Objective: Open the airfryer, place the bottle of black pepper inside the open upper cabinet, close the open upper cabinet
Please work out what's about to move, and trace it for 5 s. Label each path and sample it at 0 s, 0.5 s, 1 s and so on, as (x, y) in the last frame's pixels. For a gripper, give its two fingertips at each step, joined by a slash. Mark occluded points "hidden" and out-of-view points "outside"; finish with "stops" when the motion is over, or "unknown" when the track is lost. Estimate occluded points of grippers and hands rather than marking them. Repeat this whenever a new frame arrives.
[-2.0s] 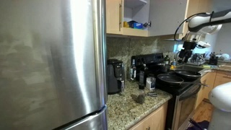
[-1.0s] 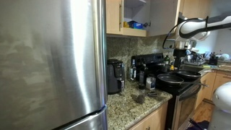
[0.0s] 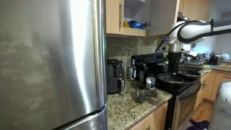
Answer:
gripper: (170, 74)/(173, 77) (156, 62)/(158, 65) (152, 70)/(155, 74) (135, 75)/(134, 78) (135, 77)/(132, 80) (128, 80)/(123, 83) (127, 81)/(121, 84) (126, 79)/(120, 81) (126, 80)/(120, 82) (129, 77)/(123, 78) (133, 69)/(127, 70)

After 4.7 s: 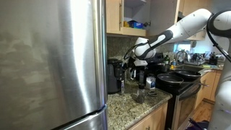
black air fryer basket: (115, 85) (115, 85) (115, 85) (115, 85) (115, 85) (115, 85) (115, 86) (118, 87) (120, 88) stops
gripper: (131, 72)/(124, 73) (134, 70)/(128, 71) (134, 72)/(129, 74) (132, 86)/(126, 88) (124, 83)/(118, 86) (123, 82)/(118, 85) (123, 83)/(120, 84) (130, 86)/(127, 87) (132, 87)/(129, 88) (134, 90)/(129, 92) (136, 80)/(129, 83)

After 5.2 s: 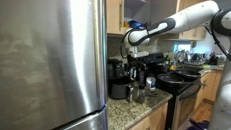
black pepper bottle: (141, 94) (141, 94) (141, 94) (141, 94) (141, 94) (141, 94) (141, 94) (141, 94) (140, 87) (140, 78) (140, 69)
gripper: (138, 74)/(130, 77) (140, 70)/(131, 72) (145, 76)/(135, 78) (145, 77)/(135, 78) (146, 79)/(135, 79) (146, 79)/(136, 80) (146, 84)/(136, 84) (147, 88)/(138, 89) (146, 89)/(139, 89) (143, 79)/(137, 80) (144, 64)/(137, 64)

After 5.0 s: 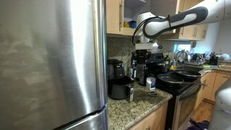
black pepper bottle: (140, 69) (138, 56) (137, 42) (136, 30) (135, 14) (135, 14) (132, 15) (129, 19) (126, 21) (124, 22) (124, 24)
gripper: (144, 64)/(137, 64) (141, 49)/(135, 48) (141, 40)/(135, 37) (140, 29)/(135, 26) (141, 11)/(137, 6) (139, 15)/(136, 10) (138, 11)/(135, 7) (133, 16)/(130, 12) (130, 18)/(128, 14) (127, 20)/(126, 16) (125, 25)/(124, 20)

